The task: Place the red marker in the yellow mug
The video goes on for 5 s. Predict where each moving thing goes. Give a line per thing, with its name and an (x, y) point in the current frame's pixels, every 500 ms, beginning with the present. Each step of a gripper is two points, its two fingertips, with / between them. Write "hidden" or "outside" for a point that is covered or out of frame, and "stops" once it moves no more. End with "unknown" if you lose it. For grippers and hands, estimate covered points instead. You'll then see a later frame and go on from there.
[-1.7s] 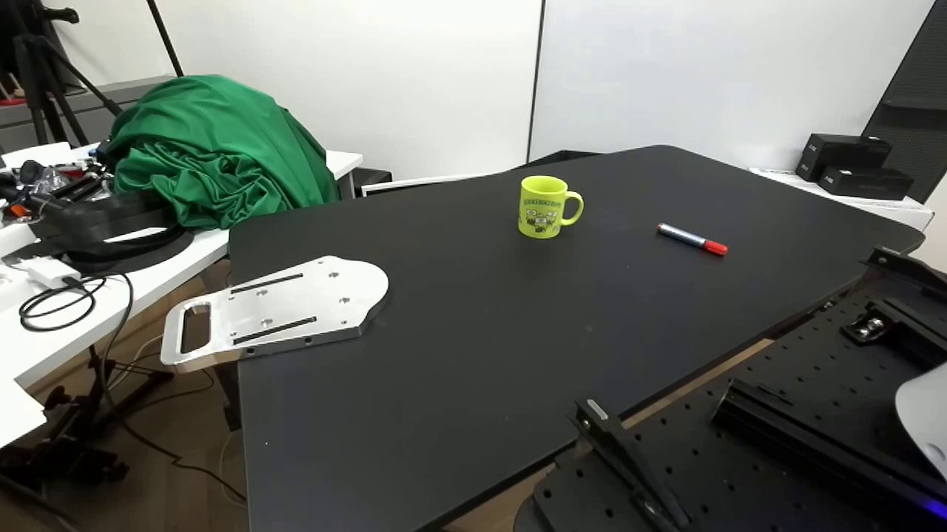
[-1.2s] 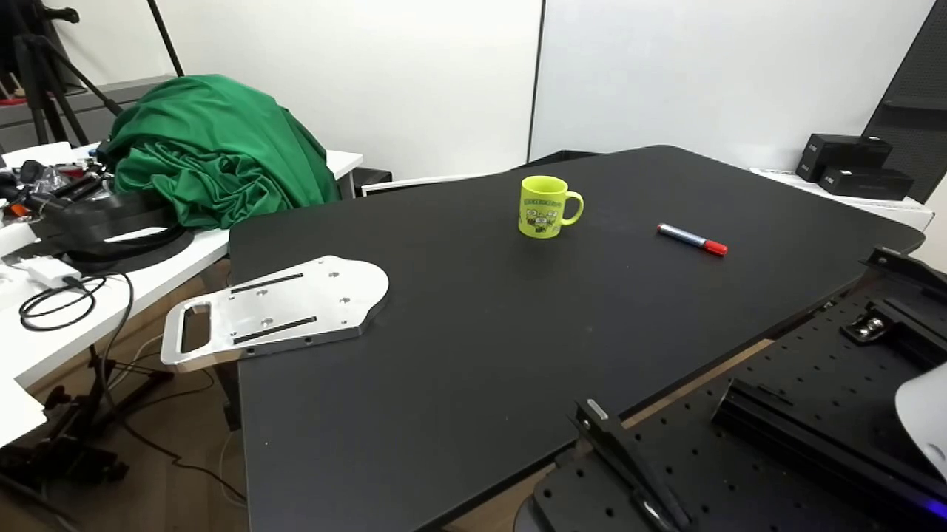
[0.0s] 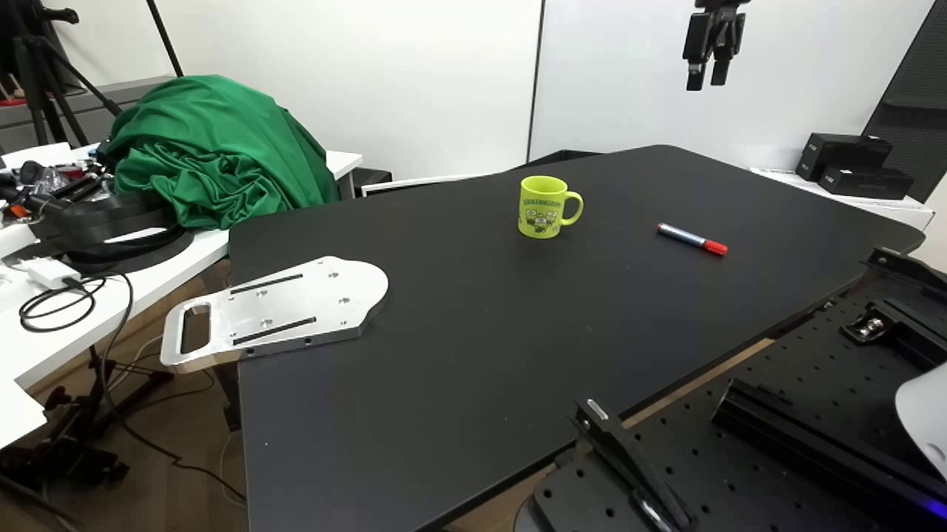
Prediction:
red-capped marker: (692, 239) (692, 239) (692, 239) (692, 239) (692, 239) (692, 238) (695, 237) (697, 231) (702, 215) (693, 180) (658, 157)
gripper: (716, 84)/(694, 89) (708, 90)/(685, 96) (731, 144)/(706, 147) (756, 200)/(728, 205) (742, 215)/(714, 223) (715, 221)/(691, 233) (694, 227)/(678, 237) (682, 223)/(676, 226) (691, 211)/(684, 213) (689, 177)/(679, 177) (657, 163)/(647, 160)

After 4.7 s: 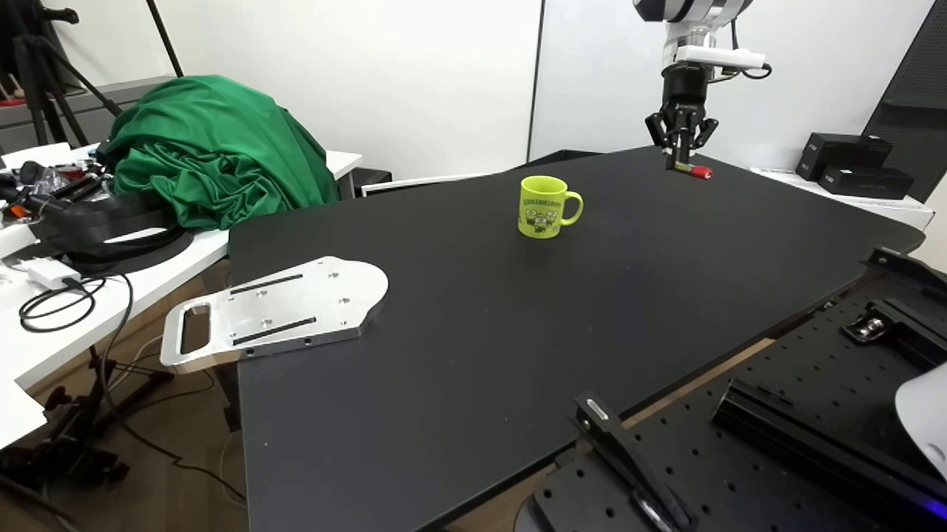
red-capped marker: (690, 168) (640, 150) (571, 120) (521, 106) (517, 112) (526, 122) (539, 132) (551, 143) (561, 154) stops
gripper: (682, 170)/(672, 169) (639, 159)/(629, 156) (576, 137)/(567, 133) (525, 129)/(518, 124) (520, 134)/(514, 130) (527, 141)/(521, 137) (541, 149)/(534, 145) (556, 168)/(550, 164) (565, 177)/(559, 173) stops

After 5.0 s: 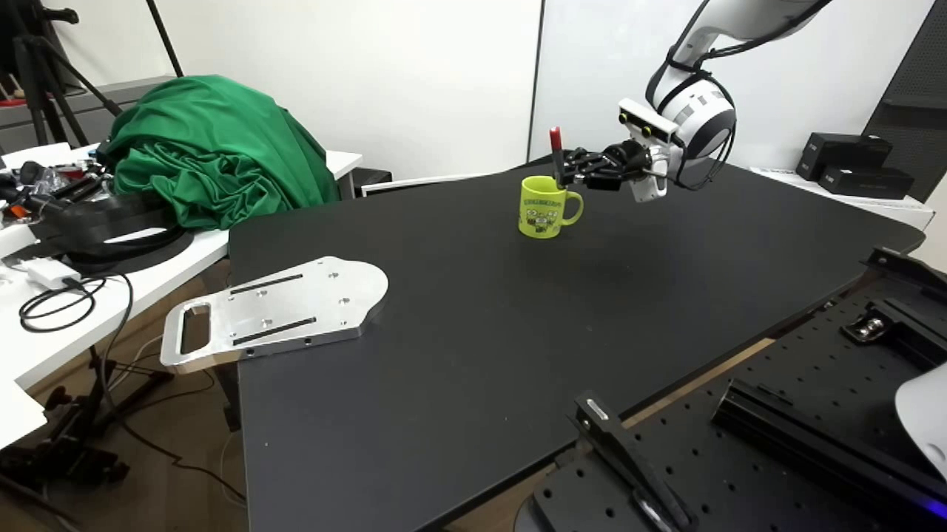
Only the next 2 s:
red-capped marker: (559, 160) (541, 200) stops
gripper: (561, 182)/(555, 177) (572, 190)/(554, 175) (578, 185)/(552, 161) (584, 123)/(556, 95) (615, 54)/(579, 15)

